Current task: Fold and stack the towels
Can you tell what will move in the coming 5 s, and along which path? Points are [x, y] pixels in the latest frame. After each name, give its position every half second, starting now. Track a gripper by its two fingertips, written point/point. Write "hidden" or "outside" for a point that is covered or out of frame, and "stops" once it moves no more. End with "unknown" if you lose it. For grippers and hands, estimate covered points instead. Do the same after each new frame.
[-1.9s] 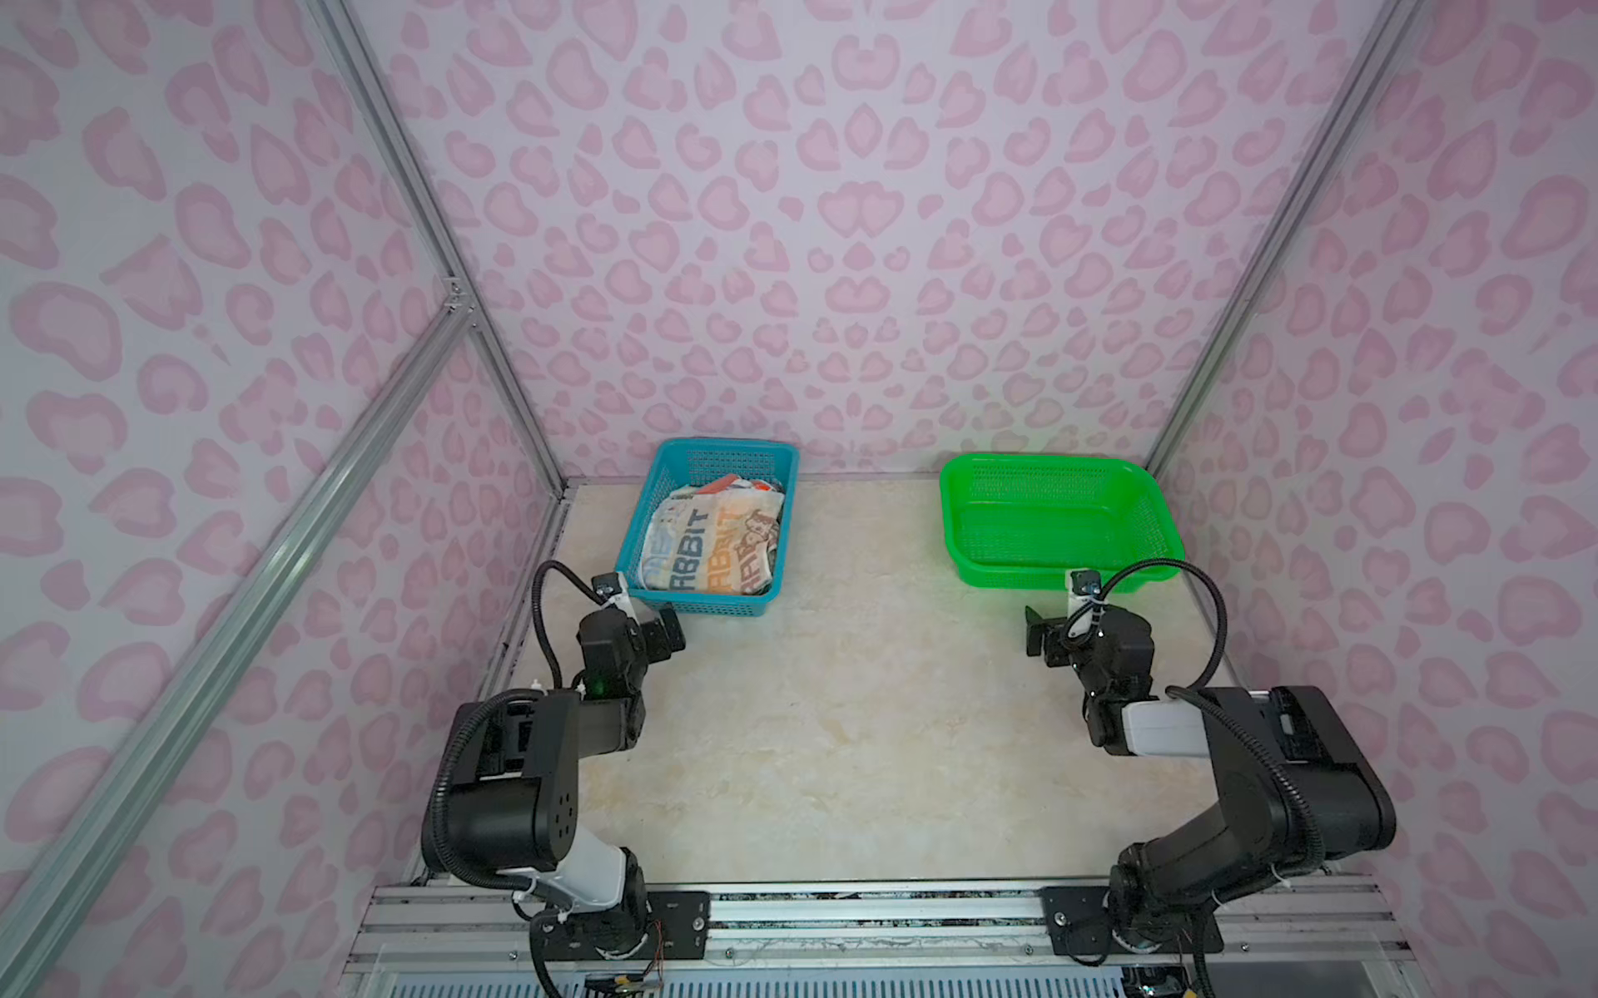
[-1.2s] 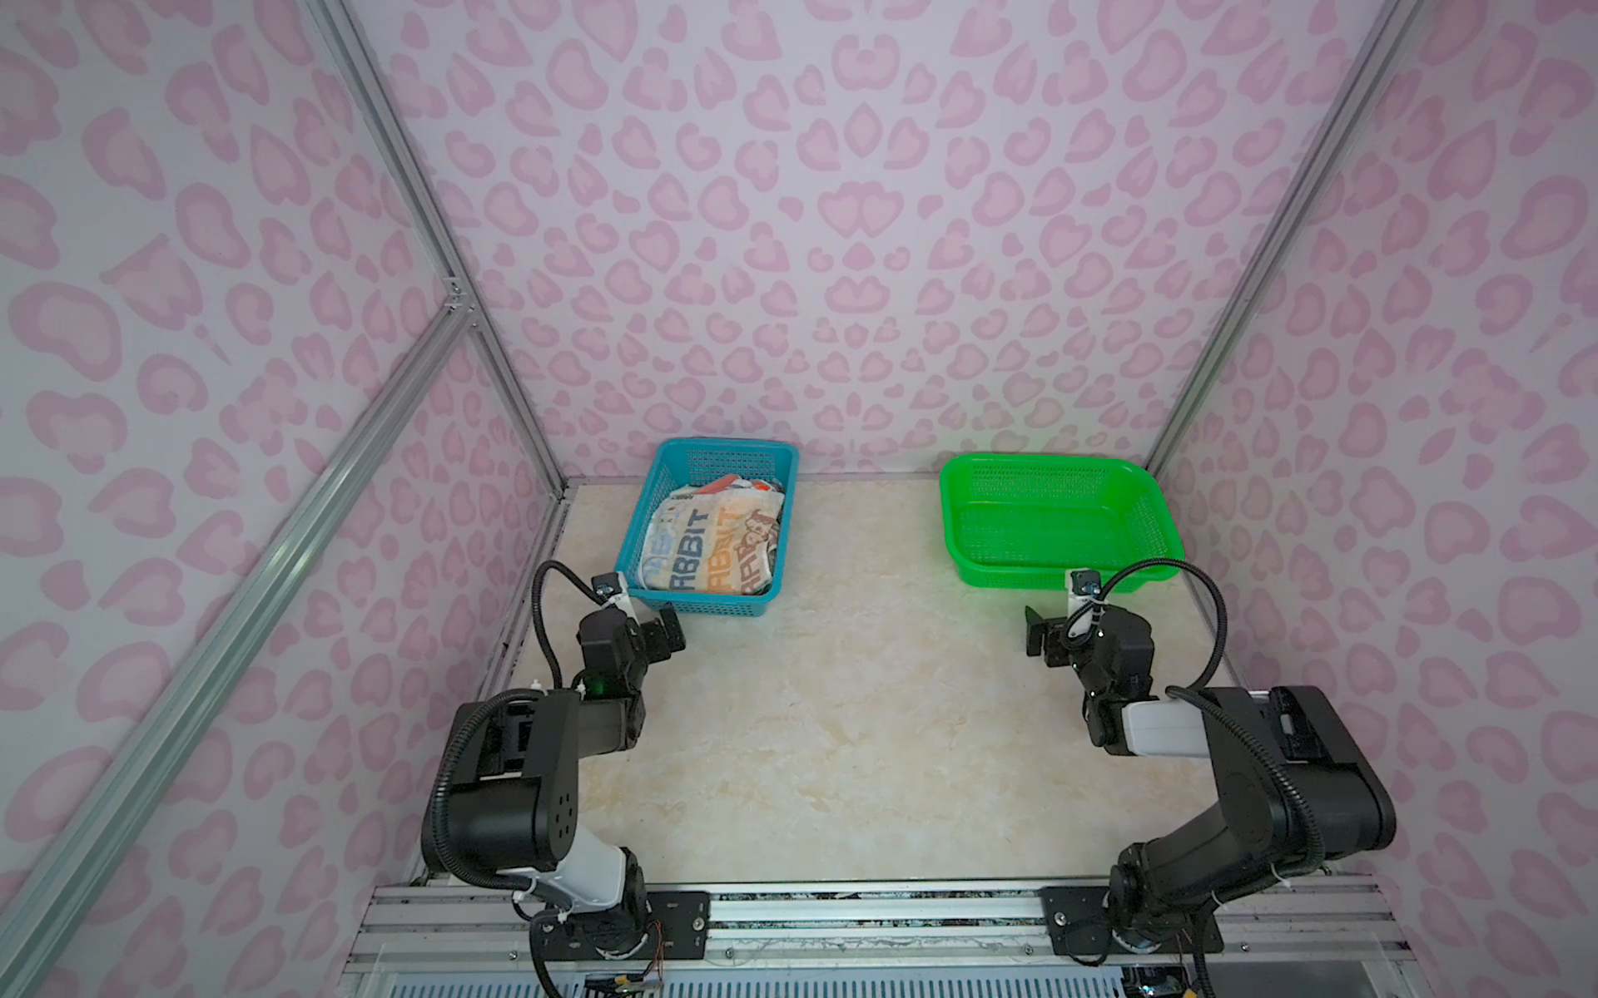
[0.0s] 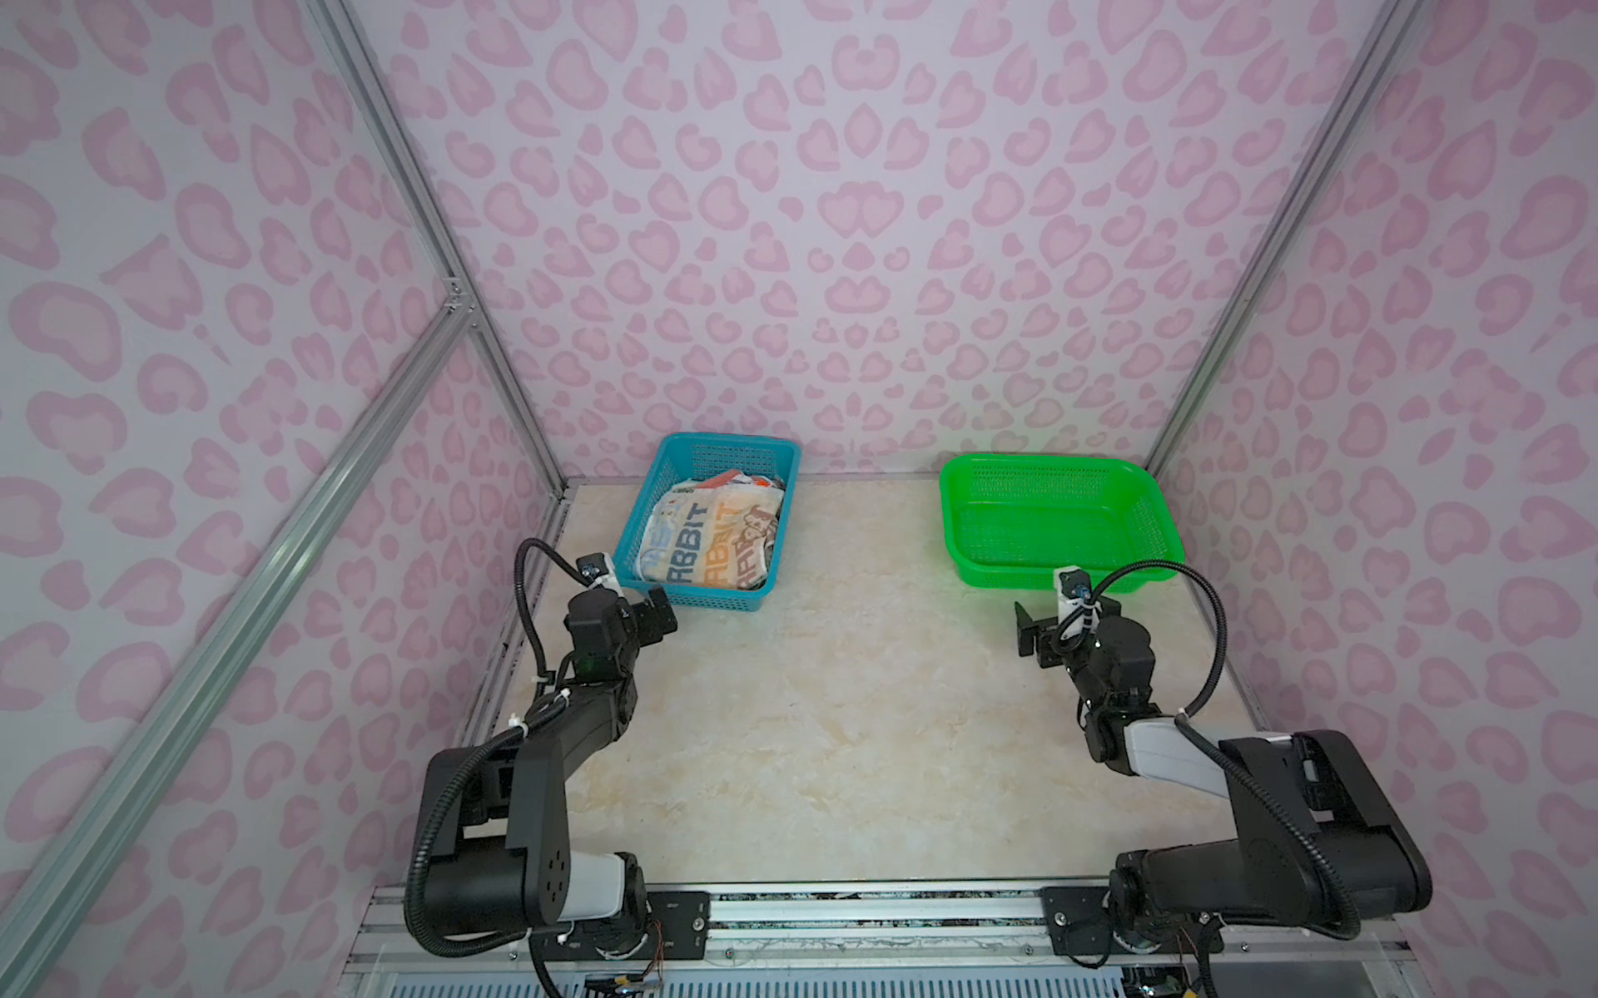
robot's left gripper: [602, 605]/[660, 588] [619, 572]/[678, 555] [676, 543]/[714, 530] [701, 535]/[725, 527] [713, 526]/[714, 526] [687, 510]/[729, 499] [719, 519]/[720, 519] [710, 489]/[739, 481] [741, 486]/[789, 473] [752, 504]/[753, 503] [750, 527]/[752, 527]
robot's right gripper: [1019, 604]/[1082, 592] [1001, 579]/[1065, 566] [974, 592]/[1035, 577] [968, 606]/[1028, 591] [958, 611]/[1016, 596] [947, 615]/[1003, 599] [932, 621]/[986, 602] [916, 622]/[969, 602] [908, 629]/[959, 609] [903, 633]/[953, 612] [894, 632]/[943, 609]

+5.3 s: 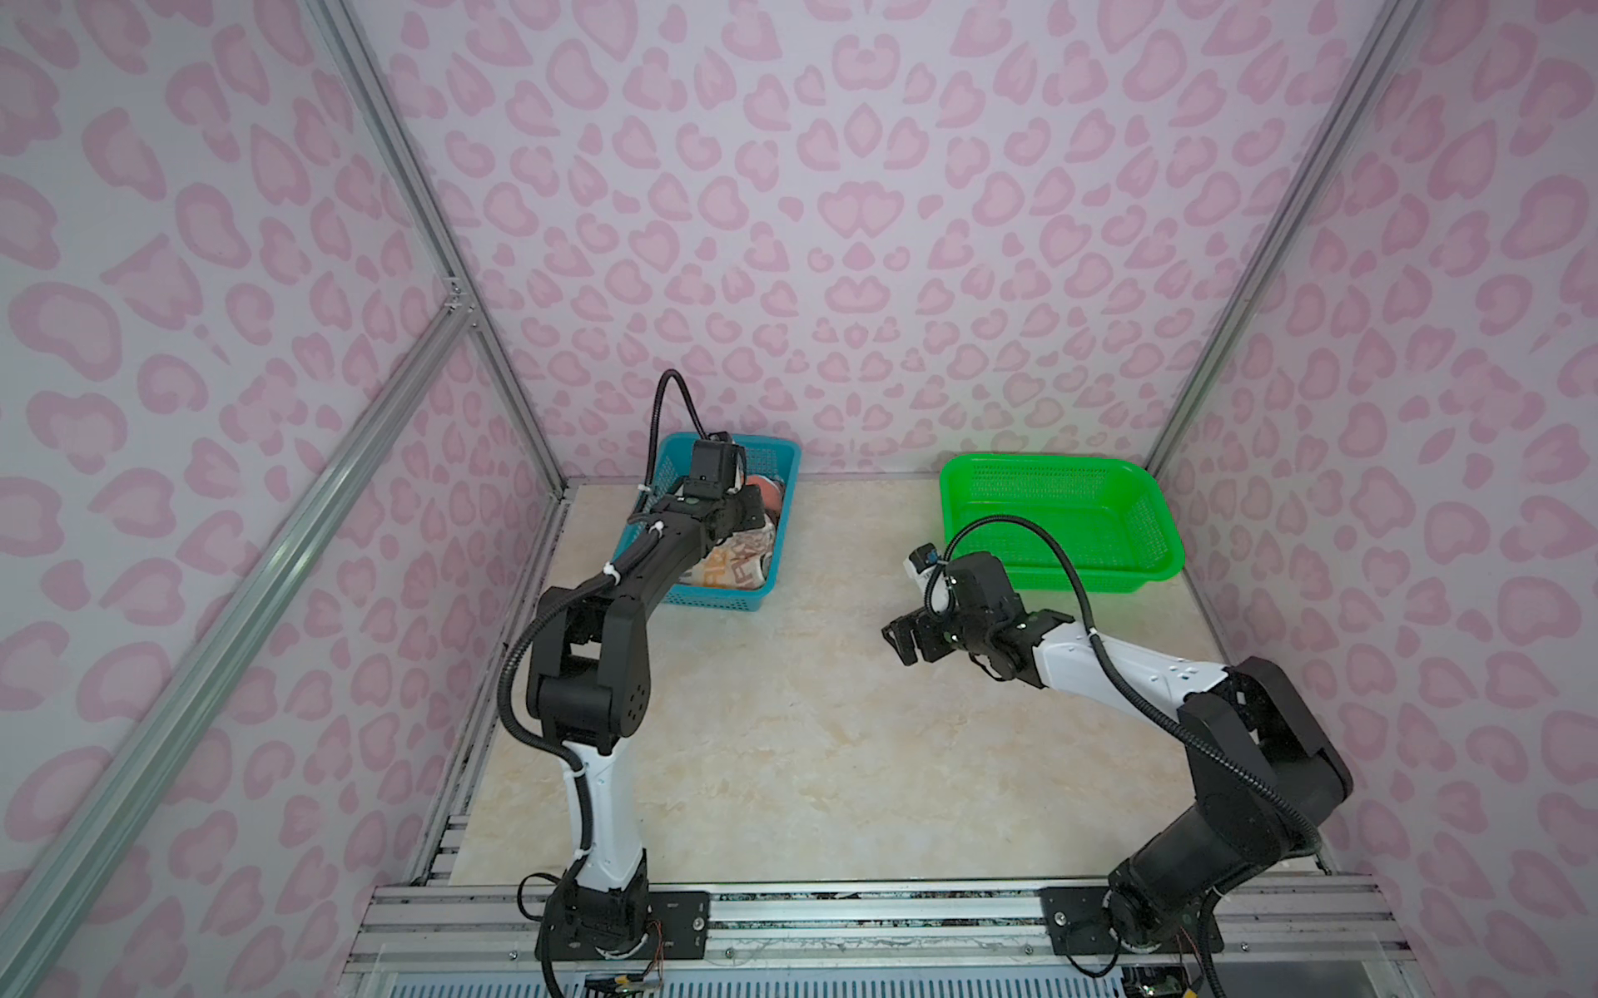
rabbit-print towel: [712, 536] [743, 510] [767, 518] [864, 607] [880, 659] [881, 658] [893, 653] [915, 674] [918, 686] stops
robot's left gripper: [745, 504]/[747, 504] [725, 441]/[727, 441] [766, 445]/[768, 445] [893, 554]/[895, 555] [908, 606]/[909, 607] [901, 611]/[903, 612] [868, 613]/[869, 614] [866, 612]/[868, 612] [889, 611]/[890, 611] [895, 601]/[896, 602] [897, 597]/[898, 598]
robot's right gripper: [884, 632]/[933, 608] [881, 635]/[929, 610] [885, 625]/[935, 598] [959, 590]/[1021, 565] [929, 645]/[975, 615] [899, 645]/[915, 637] [955, 643]/[957, 643] [958, 651]/[999, 644] [886, 645]/[916, 626] [874, 631]/[893, 620] [881, 614]/[882, 613]

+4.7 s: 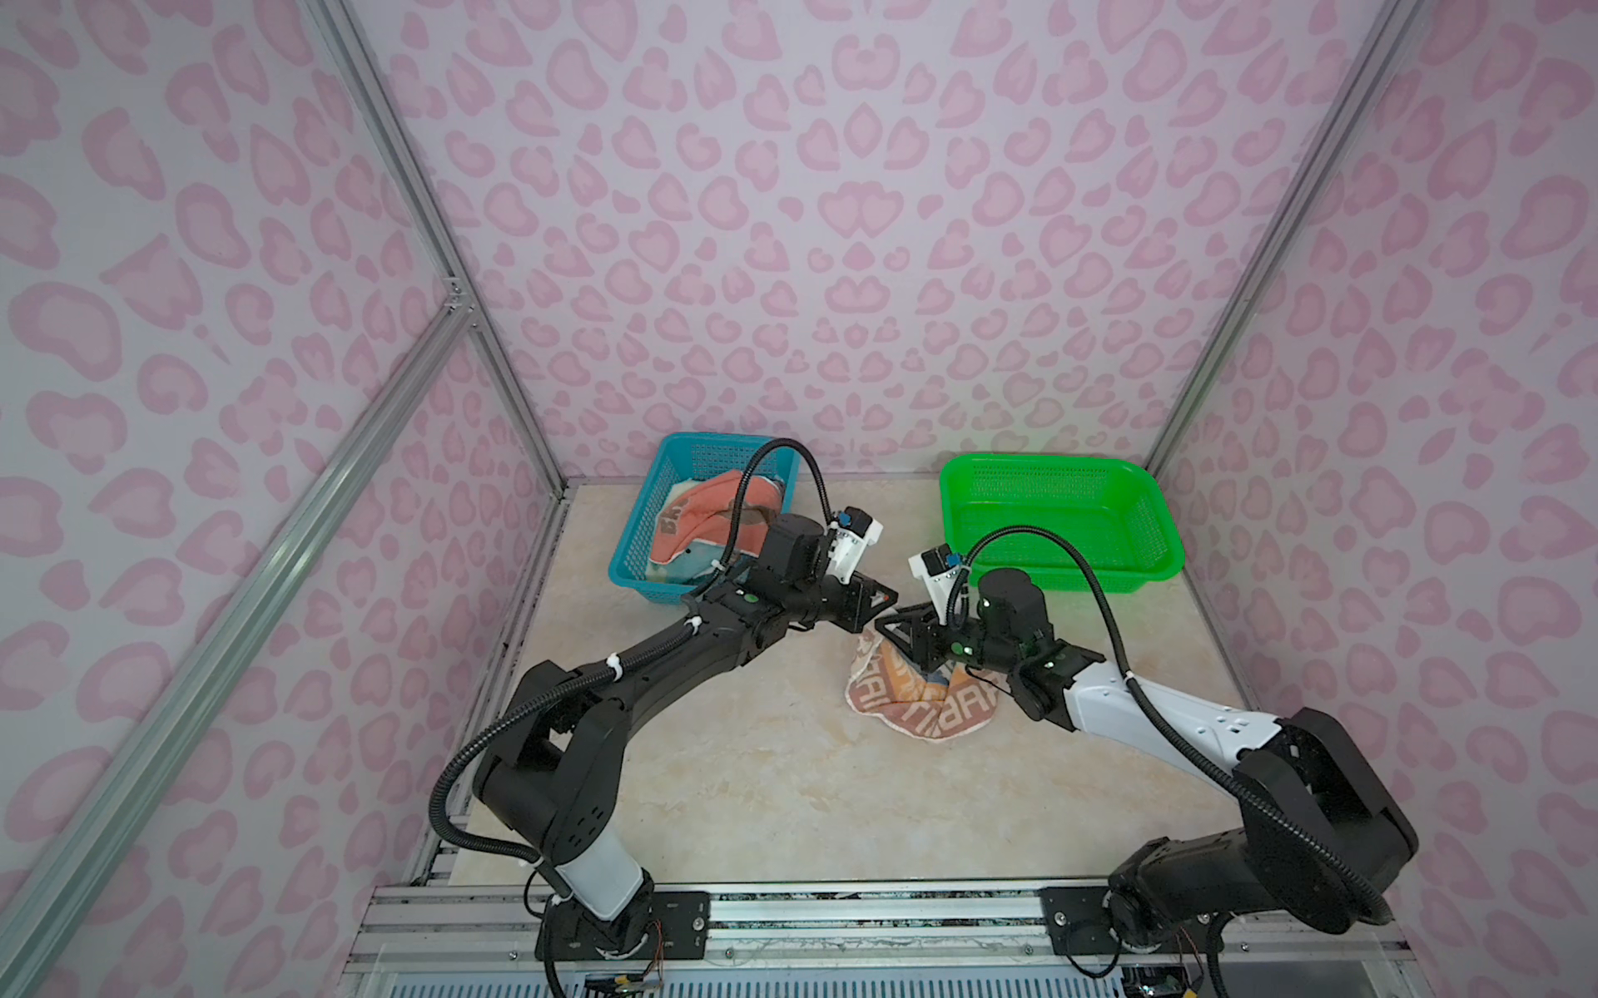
rabbit-print towel: [921, 686] [924, 686] [946, 684] [954, 688] [959, 691] [958, 691] [948, 670] [923, 644] [904, 628] [899, 643] [896, 648]
robot's left gripper: [896, 598]/[898, 599] [896, 588]/[905, 592] [883, 567]/[905, 576] [902, 607]/[929, 619] [896, 634]/[928, 641] [918, 650]/[919, 650] [855, 562]/[856, 562] [807, 531]/[808, 531] [835, 638]/[836, 638] [827, 701]/[847, 707] [825, 671]/[850, 679]
robot's right gripper: [876, 623]/[887, 617] [895, 617]/[897, 616] [1002, 689]/[1005, 688] [1032, 705]/[1034, 705] [1028, 696]/[1030, 696] [1024, 686]/[1025, 686] [996, 608]/[998, 607] [962, 502]/[963, 502] [965, 654]/[967, 654] [957, 676]/[959, 675] [959, 700]/[961, 699]

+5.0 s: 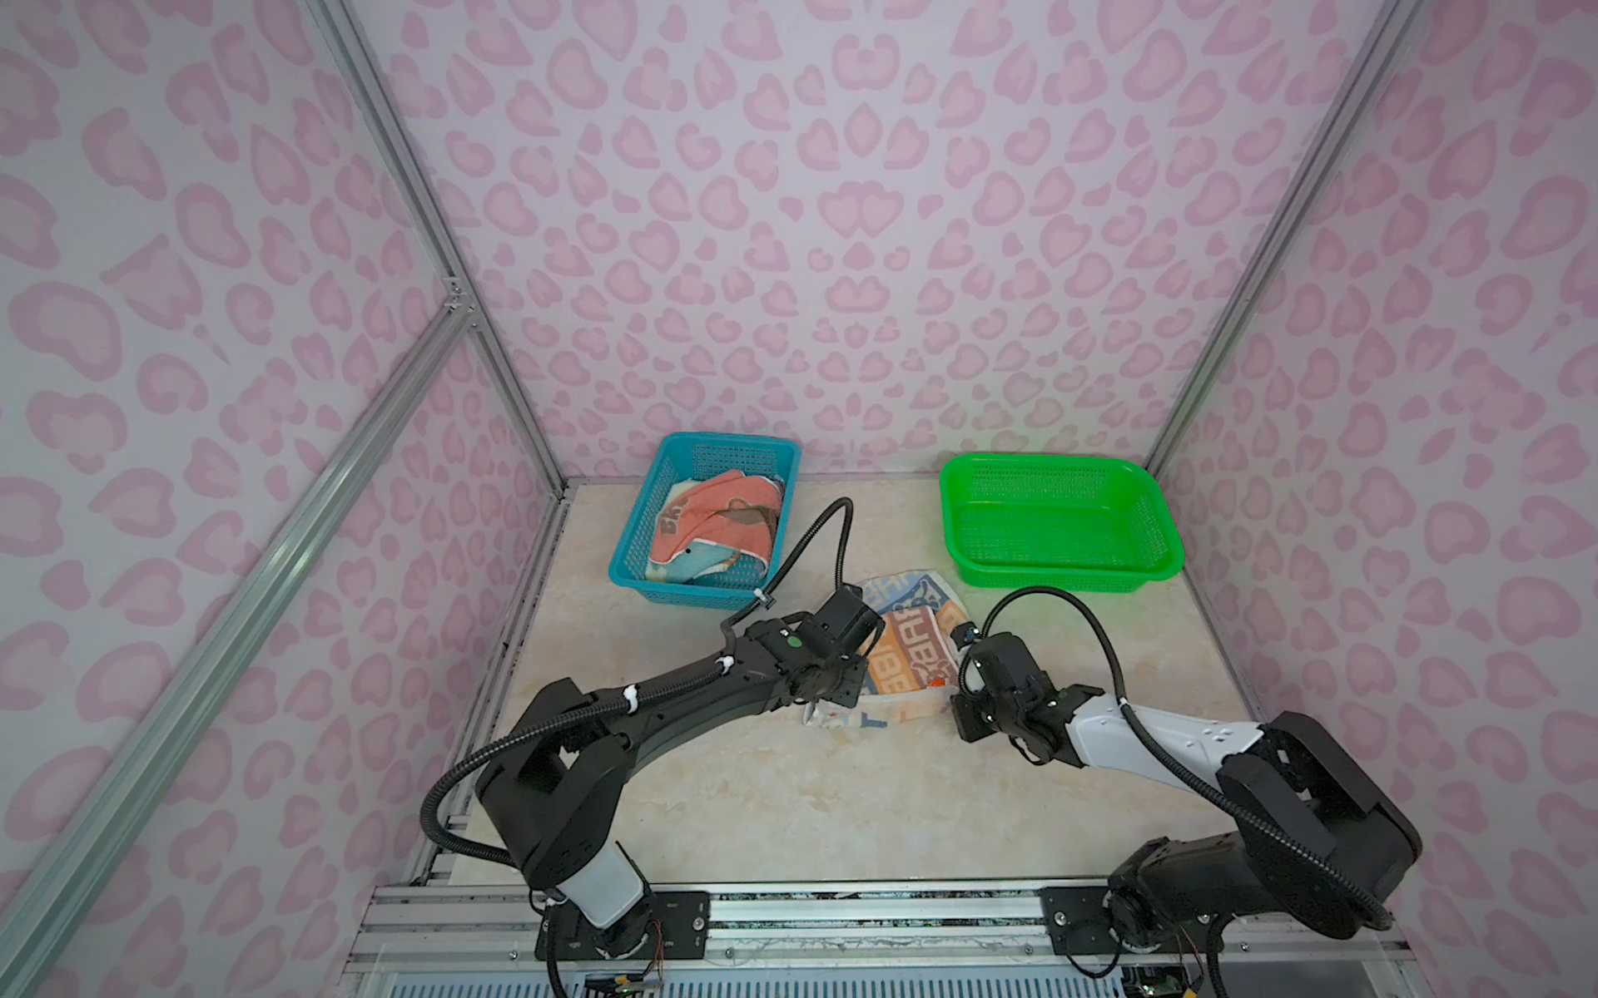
rabbit-print towel: [896, 649] [896, 649] [896, 649] [896, 649] [894, 651] [894, 649] [897, 630] [907, 581] [896, 566] [882, 589] [871, 638]
robot's left gripper: [827, 669]/[851, 677] [819, 696]/[840, 705] [814, 715]/[836, 722] [831, 714]/[835, 715] [814, 715]/[838, 721] [830, 715]/[831, 715] [832, 639]/[834, 639] [814, 465]/[817, 465] [812, 442]/[815, 442] [787, 469]/[790, 469] [802, 482]/[804, 483]
robot's right gripper: [959, 701]/[961, 700] [957, 705]/[962, 704] [953, 703]/[958, 702] [950, 700]/[954, 698] [948, 700]/[952, 699] [947, 700]/[951, 699] [944, 643]/[946, 642] [990, 480]/[992, 479] [1025, 433]/[1027, 432] [1018, 479]/[1020, 477] [977, 493]/[979, 492]

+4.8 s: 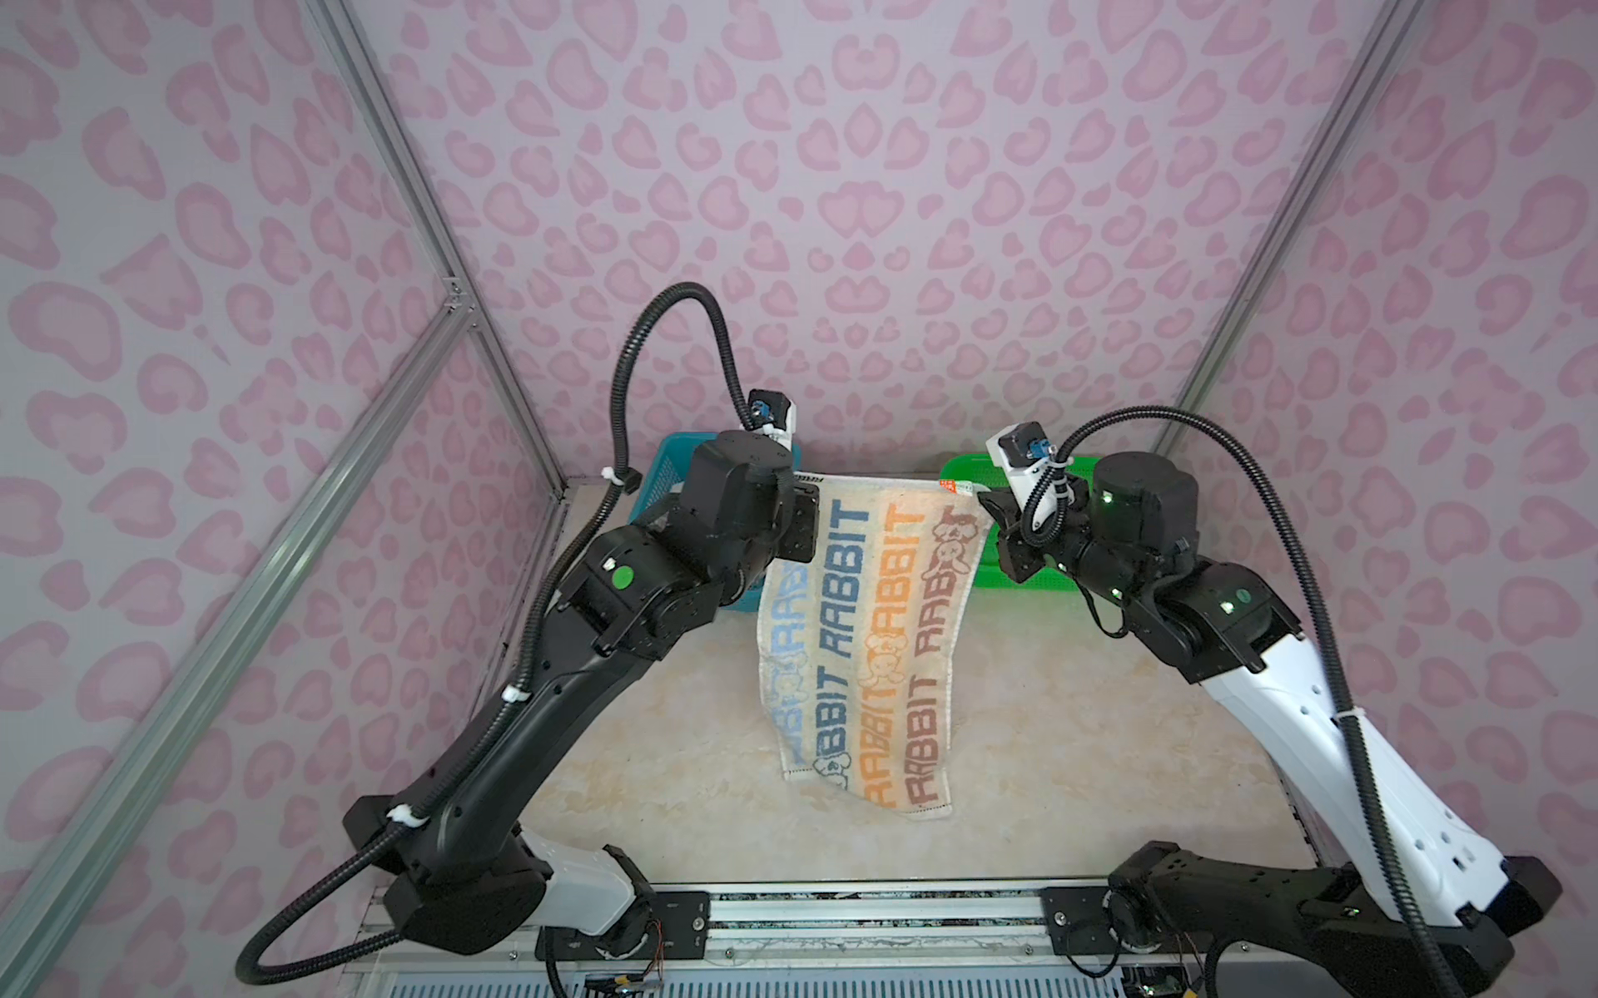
rabbit-print towel: [871, 639] [871, 636] [871, 637] [871, 653] [871, 670] [871, 675] stops
robot's left gripper: [792, 485]/[794, 486] [814, 481]/[816, 481] [816, 521]/[818, 521] [809, 559]/[811, 559] [812, 597]/[814, 598] [812, 647]/[814, 647] [811, 697]/[818, 699] [784, 718]/[815, 727] [763, 699]/[801, 706] [769, 656]/[812, 660] [795, 610]/[834, 612]
robot's right gripper: [984, 495]/[986, 494] [964, 499]/[966, 498] [950, 539]/[952, 539] [949, 584]/[951, 583] [949, 629]/[950, 629] [945, 668]/[947, 667] [938, 716]/[940, 715] [942, 741]/[961, 730] [944, 726]/[966, 715] [928, 689]/[951, 681] [911, 635]/[935, 629]

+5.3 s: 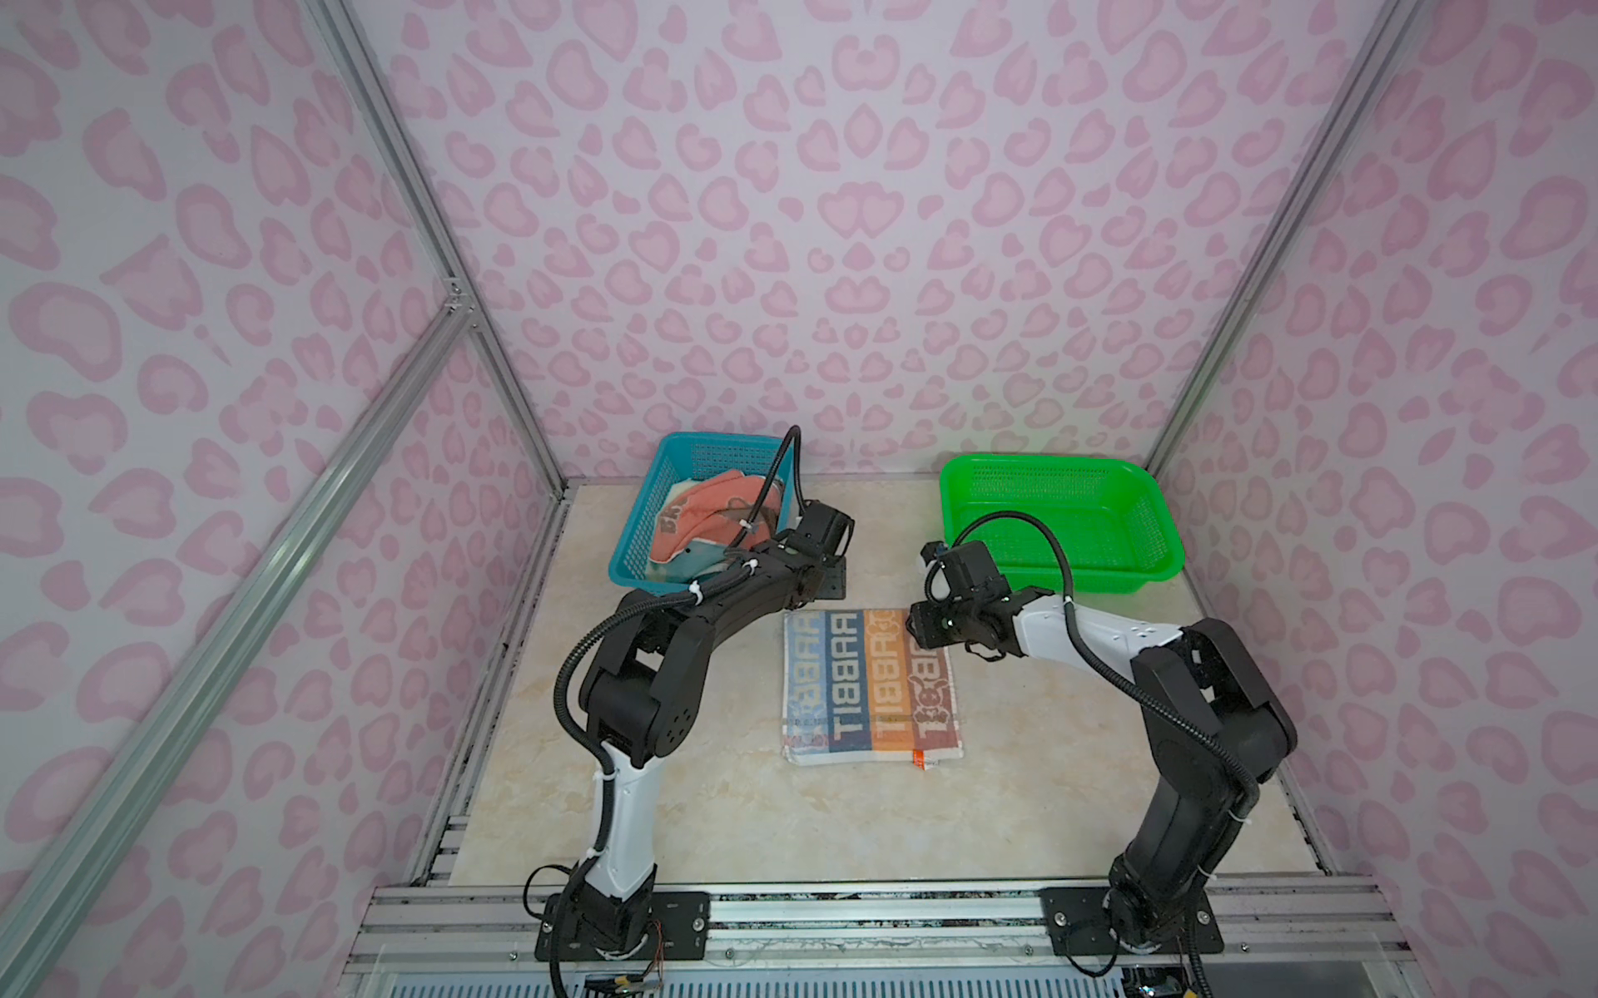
robot's left gripper: [795, 577]/[832, 577] [773, 588]/[809, 587] [771, 618]/[807, 616] [772, 606]/[809, 604] [775, 627]/[804, 624] [777, 624]/[805, 621] [790, 615]/[801, 614] [796, 617]/[797, 617] [787, 591]/[789, 591] [782, 585]/[783, 585] [790, 625]/[792, 625]
robot's right gripper: [909, 624]/[933, 620] [914, 606]/[937, 603] [919, 619]/[944, 615] [925, 615]/[947, 613] [923, 611]/[942, 609] [924, 610]/[937, 608] [927, 611]/[929, 610] [924, 612]/[925, 612] [922, 591]/[923, 591] [929, 586]/[930, 586] [940, 625]/[941, 625]

